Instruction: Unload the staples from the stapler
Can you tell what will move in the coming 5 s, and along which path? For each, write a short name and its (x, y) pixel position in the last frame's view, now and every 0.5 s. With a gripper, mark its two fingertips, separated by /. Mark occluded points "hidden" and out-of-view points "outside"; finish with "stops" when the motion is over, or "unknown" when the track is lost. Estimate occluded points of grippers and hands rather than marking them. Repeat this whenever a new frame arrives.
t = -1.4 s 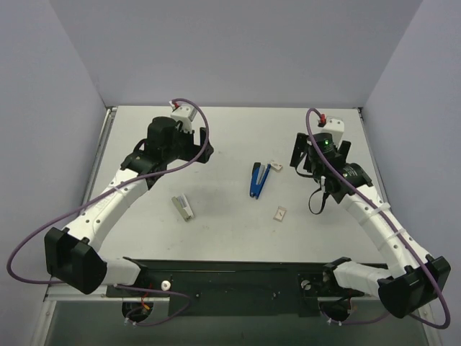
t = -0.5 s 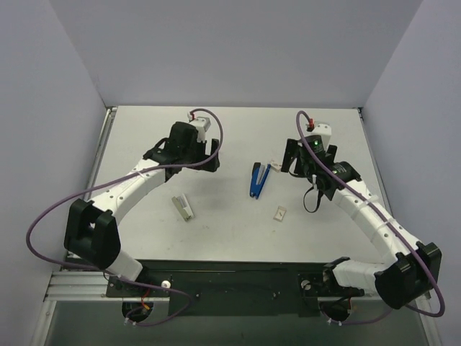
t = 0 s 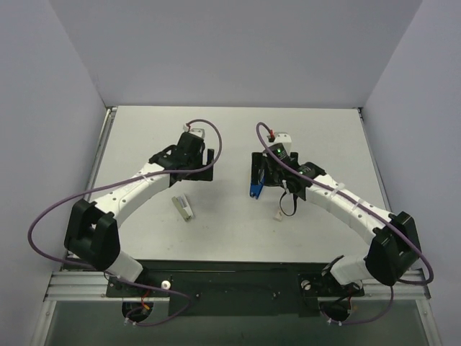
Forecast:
beige and white stapler: (183, 208) (183, 208) (183, 208) (183, 208) (183, 208) (183, 208) (183, 208) (183, 206) (200, 208) (210, 201) (214, 196)
robot's left gripper: (186, 174)/(209, 175) (159, 194)/(177, 188) (153, 199)/(158, 197) (155, 204)/(155, 203) (157, 202)/(157, 202) (157, 202)/(157, 202) (157, 202)/(157, 202) (157, 201)/(157, 201) (160, 205)/(170, 196) (183, 199)/(197, 191) (195, 188)/(207, 180)
robot's right gripper: (254, 177)/(280, 176) (225, 192)/(247, 187) (191, 199)/(211, 193) (182, 203)/(199, 197) (182, 198)/(196, 193) (184, 199)/(194, 196) (183, 199)/(189, 197) (184, 199)/(186, 198) (201, 200)/(203, 199) (212, 192)/(215, 191) (217, 186)/(220, 185)

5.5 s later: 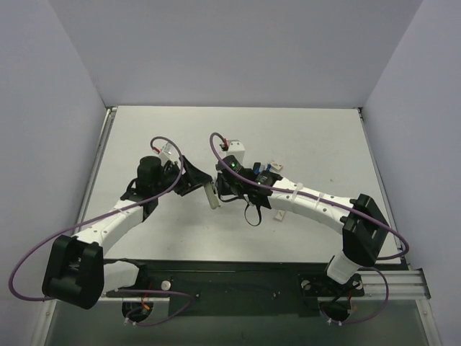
beige and white stapler: (213, 194) (212, 191) (212, 190) (213, 194) (220, 204) (232, 216) (230, 222) (230, 224) stops
robot's left gripper: (202, 184)/(211, 177) (205, 180)/(211, 175) (206, 179)/(210, 176) (207, 181)/(211, 179) (219, 190)/(222, 190) (236, 201)/(238, 204) (236, 205)/(237, 210) (236, 207)/(237, 212) stops
robot's right gripper: (217, 184)/(219, 184) (217, 181)/(219, 181) (217, 180)/(219, 180) (222, 180)/(234, 179) (240, 188)/(253, 182) (242, 205)/(250, 196) (243, 210)/(249, 201) (240, 214)/(243, 206) (238, 216)/(240, 210) (235, 217)/(237, 213) (235, 217)/(236, 215)

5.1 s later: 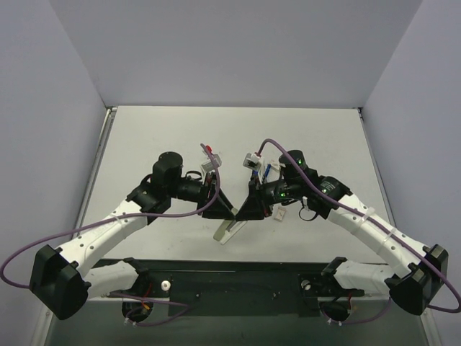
beige and white stapler: (229, 227) (229, 225) (230, 221) (233, 216) (229, 203) (226, 198) (223, 198) (218, 202) (212, 205) (211, 205) (212, 200)
robot's left gripper: (235, 211)/(235, 216) (233, 204)/(234, 210) (235, 201)/(237, 207) (233, 196)/(237, 201) (226, 184)/(232, 188) (224, 180)/(231, 183) (221, 180)/(228, 182) (216, 177)/(224, 179) (217, 173)/(225, 174) stops
robot's right gripper: (236, 218)/(237, 216) (246, 231)/(246, 228) (245, 214)/(250, 209) (251, 194)/(255, 191) (241, 190)/(242, 190) (228, 193)/(229, 192) (221, 198)/(222, 197) (215, 201)/(216, 201) (211, 201)/(212, 200) (209, 202)/(210, 202) (216, 197)/(217, 197)

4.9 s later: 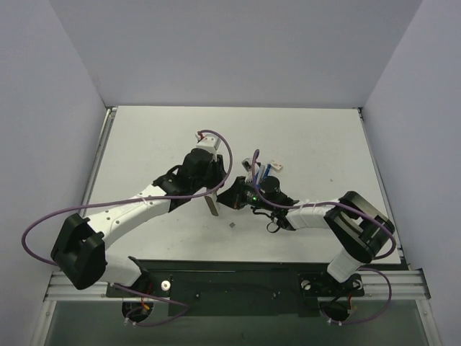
beige and white stapler: (212, 201) (212, 193) (212, 189) (216, 191) (220, 191) (226, 191) (231, 196) (236, 196) (235, 194) (226, 203) (204, 183)
robot's left gripper: (218, 173)/(226, 174) (215, 171)/(223, 173) (213, 168)/(221, 169) (221, 171)/(228, 173) (225, 174)/(231, 177) (234, 176)/(238, 181) (241, 183)/(244, 190) (247, 184)/(249, 192) (246, 181)/(249, 189) (231, 187)/(237, 193) (203, 169)/(211, 171)
robot's right gripper: (214, 198)/(215, 198) (225, 193)/(226, 192) (232, 204)/(233, 203) (229, 204)/(230, 203) (226, 193)/(227, 192) (233, 194)/(234, 193) (240, 198)/(241, 197) (239, 201)/(240, 200) (240, 199)/(241, 198) (255, 184)/(256, 183) (250, 194)/(251, 193)

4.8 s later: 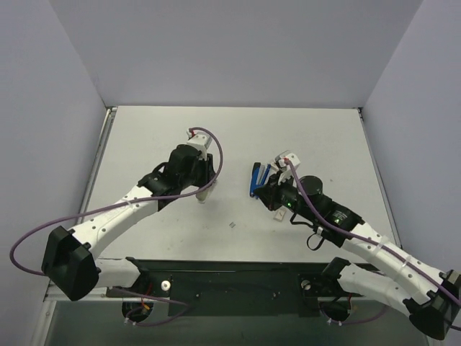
beige and white stapler: (206, 188) (198, 172) (199, 166) (199, 163) (198, 162) (186, 157) (178, 156) stops
robot's left gripper: (207, 173)/(215, 175) (195, 161)/(202, 162) (192, 147)/(200, 147) (196, 155)/(203, 154) (195, 152)/(202, 152) (184, 148)/(191, 148) (172, 147)/(179, 147) (166, 155)/(185, 152) (189, 147)/(210, 146) (206, 168)/(226, 168) (209, 191)/(229, 192)
robot's right gripper: (253, 190)/(254, 189) (247, 200)/(249, 199) (246, 203)/(247, 202) (245, 207)/(246, 206) (246, 206)/(248, 205) (248, 204)/(249, 204) (247, 205)/(252, 203) (246, 207)/(255, 203) (250, 186)/(265, 184) (265, 172)/(280, 175) (260, 171)/(274, 175)

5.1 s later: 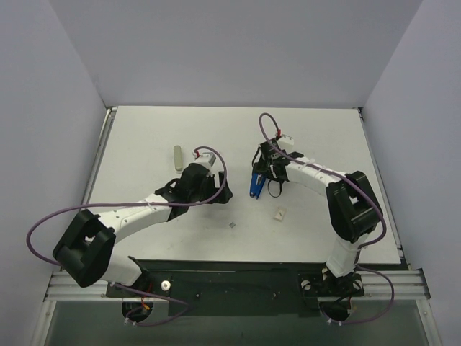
blue stapler: (259, 180) (259, 180) (260, 180) (259, 188) (254, 198) (250, 202) (246, 204) (245, 204) (245, 204) stops
robot's left gripper: (212, 192)/(231, 194) (215, 191)/(234, 193) (216, 192)/(234, 194) (217, 192)/(235, 194) (226, 191)/(243, 192) (232, 190)/(248, 190) (234, 186)/(249, 186) (235, 185)/(246, 184) (234, 183)/(243, 183) (239, 182)/(244, 181) (240, 185)/(244, 186)
robot's right gripper: (261, 172)/(274, 176) (265, 172)/(272, 175) (266, 174)/(268, 175) (267, 183)/(269, 184) (258, 190)/(260, 190) (252, 190)/(254, 190) (245, 191)/(247, 191) (245, 193)/(247, 193) (248, 191)/(250, 191) (249, 190)/(251, 190) (250, 189)/(257, 190)

